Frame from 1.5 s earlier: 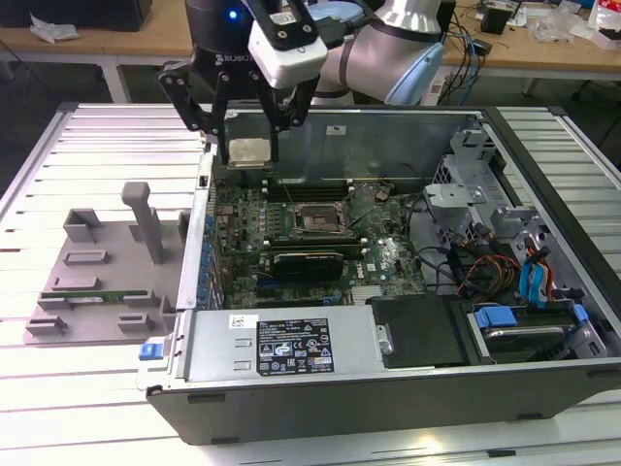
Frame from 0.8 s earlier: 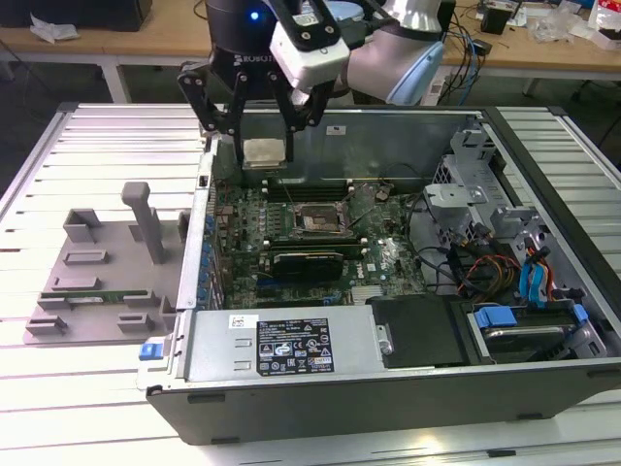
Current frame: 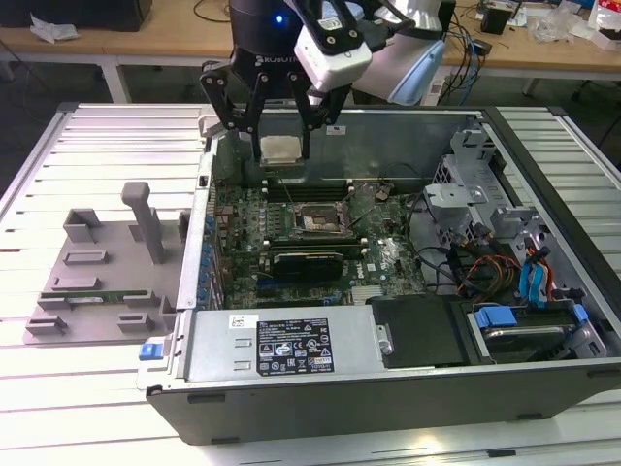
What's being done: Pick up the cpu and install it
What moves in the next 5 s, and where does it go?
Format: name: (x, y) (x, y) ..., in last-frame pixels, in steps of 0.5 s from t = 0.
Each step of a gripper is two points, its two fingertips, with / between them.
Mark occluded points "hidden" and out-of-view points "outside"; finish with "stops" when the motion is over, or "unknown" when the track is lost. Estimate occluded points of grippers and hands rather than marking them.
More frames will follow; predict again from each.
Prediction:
silver CPU chip: (280, 151) (294, 153) (308, 154) (325, 155) (334, 156) (337, 161) (340, 165) (345, 167) (349, 169) (352, 172) (354, 174)
gripper: (302, 165)/(264, 167) (314, 167)/(277, 170) (326, 166)/(289, 168) (339, 166)/(303, 168) (350, 166)/(315, 169) (352, 170)/(318, 173) (354, 174)/(320, 177) (358, 176)/(325, 178) (362, 178)/(329, 180) (365, 180)/(333, 183) (368, 182)/(336, 184)

